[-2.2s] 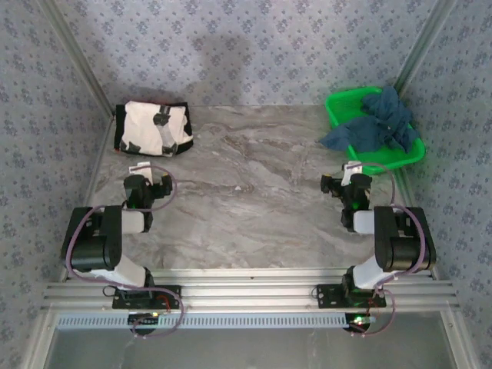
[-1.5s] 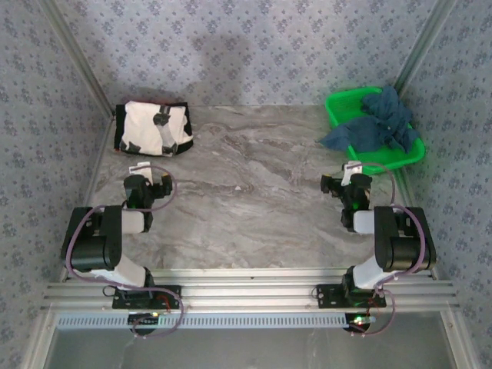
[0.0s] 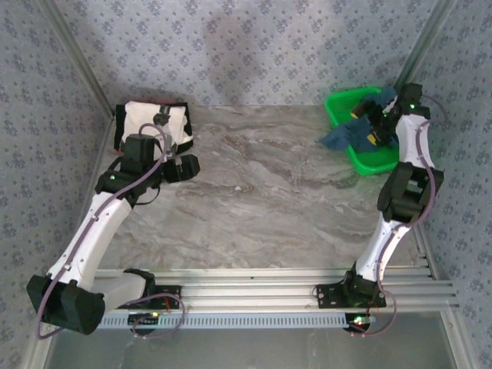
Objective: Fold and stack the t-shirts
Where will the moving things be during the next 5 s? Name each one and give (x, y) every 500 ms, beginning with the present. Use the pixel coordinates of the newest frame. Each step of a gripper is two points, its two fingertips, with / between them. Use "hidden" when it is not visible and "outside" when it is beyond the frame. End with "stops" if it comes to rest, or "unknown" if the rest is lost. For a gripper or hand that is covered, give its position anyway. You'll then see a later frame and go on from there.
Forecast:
blue t-shirt: (375, 125) (374, 125) (374, 121) (361, 89) (289, 91) (256, 124) (241, 166) (227, 205) stops
robot's left gripper: (170, 170)/(195, 164) (161, 177)/(188, 170) (159, 177)/(186, 170) (162, 172)/(189, 165) (155, 137)/(182, 130) (150, 159)/(177, 156) (160, 212)/(183, 206) (176, 234)/(196, 226) (180, 252)/(196, 244) (195, 241)/(198, 239) (195, 231)/(195, 231)
robot's right gripper: (354, 115)/(368, 136) (346, 133)/(355, 151) (354, 118)/(354, 119) (361, 34)/(361, 35) (283, 28)/(284, 28) (242, 132)/(243, 133) (189, 198)/(193, 198) (209, 179)/(225, 184) (247, 181)/(264, 189) (258, 211)/(274, 218) (259, 227)/(271, 232)

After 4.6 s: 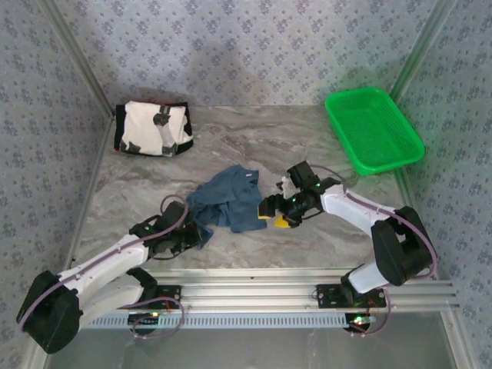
blue t-shirt: (227, 204) (226, 203) (225, 202) (225, 202) (226, 201) (245, 180) (246, 169) (247, 159) (248, 149) (251, 186) (246, 201)
robot's left gripper: (197, 239)/(197, 239) (195, 229)/(195, 229) (193, 229)/(193, 229) (193, 225)/(193, 225) (180, 204)/(180, 204) (155, 142)/(155, 142) (125, 84)/(125, 84) (121, 71)/(121, 71) (130, 105)/(130, 105) (181, 198)/(181, 198) (187, 237)/(187, 237)
robot's right gripper: (259, 217)/(274, 224) (259, 228)/(270, 233) (261, 229)/(267, 232) (260, 216)/(260, 216) (270, 194)/(270, 194) (311, 123)/(311, 123) (353, 84)/(353, 84) (361, 72)/(361, 73) (350, 107)/(350, 107) (337, 174)/(338, 174) (337, 189)/(338, 189)

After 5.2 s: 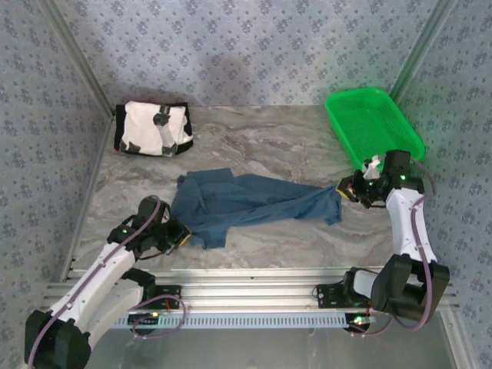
robot's left gripper: (187, 236)/(188, 234) (188, 245)/(192, 239) (189, 252)/(194, 246) (196, 259)/(201, 253) (201, 264)/(203, 262) (198, 226)/(198, 226) (179, 202)/(179, 202) (176, 204)/(176, 204) (178, 208)/(178, 208) stops
robot's right gripper: (337, 188)/(337, 189) (334, 188)/(335, 188) (333, 189)/(333, 189) (333, 187)/(333, 187) (333, 187)/(333, 187) (334, 189)/(334, 189) (310, 210)/(310, 210) (296, 223)/(300, 219) (285, 216)/(297, 213) (281, 231)/(294, 233) (287, 225)/(298, 227)

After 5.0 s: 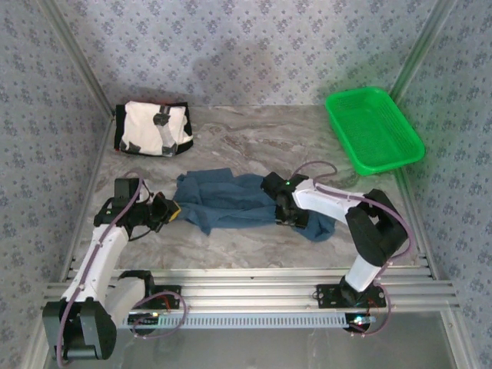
blue t-shirt: (249, 203) (249, 201) (245, 177) (235, 150) (211, 114) (207, 142) (225, 177) (238, 187) (245, 195) (246, 202) (247, 208)
robot's left gripper: (179, 210)/(179, 210) (179, 209)/(179, 209) (173, 186)/(173, 186) (134, 67)/(134, 67) (99, 25)/(99, 25) (71, 15)/(71, 15) (129, 77)/(129, 77) (169, 125)/(169, 125) (179, 121)/(179, 121) (172, 138)/(172, 138) (166, 175)/(166, 175)
robot's right gripper: (287, 222)/(299, 225) (299, 218)/(300, 218) (301, 193)/(302, 193) (347, 96)/(347, 96) (356, 90)/(356, 91) (365, 101)/(365, 101) (344, 123)/(345, 123) (326, 146)/(326, 147) (320, 142)/(320, 142) (324, 147)/(325, 147) (331, 165)/(331, 165)

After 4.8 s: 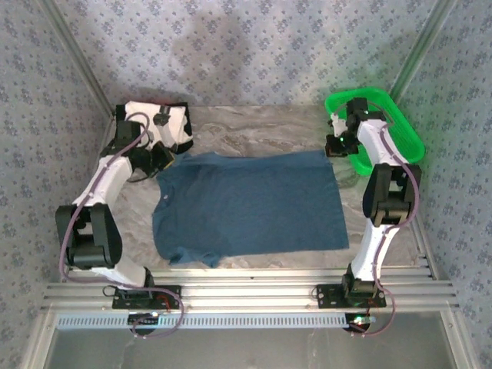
robot's left gripper: (172, 160)/(172, 160) (164, 184)/(164, 184) (164, 196)/(164, 196) (170, 218)/(170, 218) (172, 227)/(172, 227) (171, 221)/(171, 221) (171, 215)/(171, 215) (170, 211)/(170, 211) (165, 216)/(170, 209) (150, 197)/(161, 182) (155, 179)/(165, 167)
robot's right gripper: (328, 155)/(329, 155) (332, 173)/(333, 173) (334, 178)/(335, 178) (334, 180)/(335, 180) (333, 182)/(334, 182) (333, 183)/(334, 182) (333, 183)/(333, 183) (333, 184)/(333, 184) (328, 189)/(337, 187) (324, 170)/(337, 168) (316, 177)/(329, 179)

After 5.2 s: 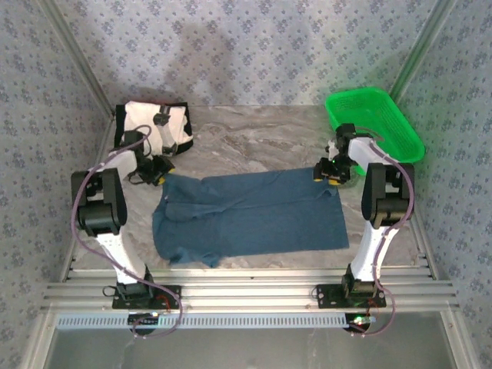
robot's left gripper: (166, 178)/(172, 171) (155, 179)/(156, 178) (148, 171)/(153, 164) (173, 171)/(182, 163) (174, 189)/(183, 181) (170, 201)/(179, 193) (170, 200)/(179, 192) (170, 208)/(179, 200) (167, 216)/(176, 208) (167, 213)/(177, 205) (169, 208)/(180, 201)
robot's right gripper: (317, 179)/(329, 182) (318, 180)/(330, 183) (321, 168)/(334, 173) (319, 183)/(330, 193) (322, 178)/(329, 191) (340, 180)/(348, 193) (326, 183)/(332, 196) (326, 177)/(331, 190) (334, 177)/(337, 186) (333, 173)/(339, 186) (248, 190)/(261, 195)

